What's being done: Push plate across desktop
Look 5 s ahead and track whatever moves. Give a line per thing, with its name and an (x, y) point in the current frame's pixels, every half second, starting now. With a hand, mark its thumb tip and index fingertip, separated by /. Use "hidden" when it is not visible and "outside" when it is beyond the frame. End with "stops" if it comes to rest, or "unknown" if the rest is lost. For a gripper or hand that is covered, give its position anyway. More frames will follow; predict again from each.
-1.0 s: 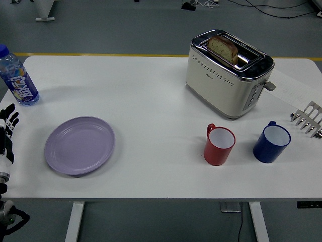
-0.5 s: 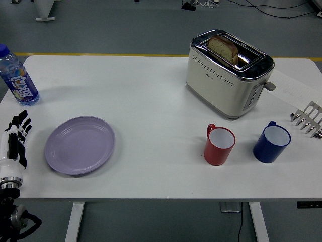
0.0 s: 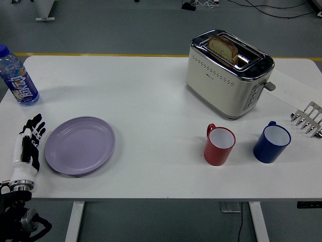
purple plate: (80, 146) (84, 145) (95, 144) (105, 144) (117, 145) (127, 148) (137, 151) (150, 157) (158, 161) stops
black and white robot hand: (29, 121)/(40, 115) (41, 119)/(52, 113) (52, 120)/(63, 113) (61, 120)/(73, 113) (72, 118)/(83, 111) (83, 119)/(95, 112) (93, 121)/(105, 115) (105, 125)/(118, 119) (114, 127)/(127, 121) (97, 118)/(110, 112) (63, 104)/(78, 100)

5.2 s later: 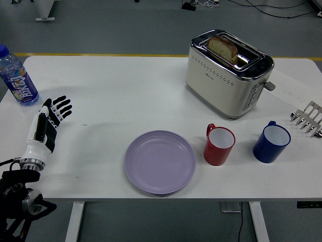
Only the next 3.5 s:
black and white robot hand: (49, 100)/(65, 97) (29, 93)/(46, 91) (19, 94)/(37, 93) (13, 94)/(31, 93) (5, 93)/(23, 92) (0, 93)/(17, 92) (0, 91)/(10, 89) (0, 92)/(9, 90)

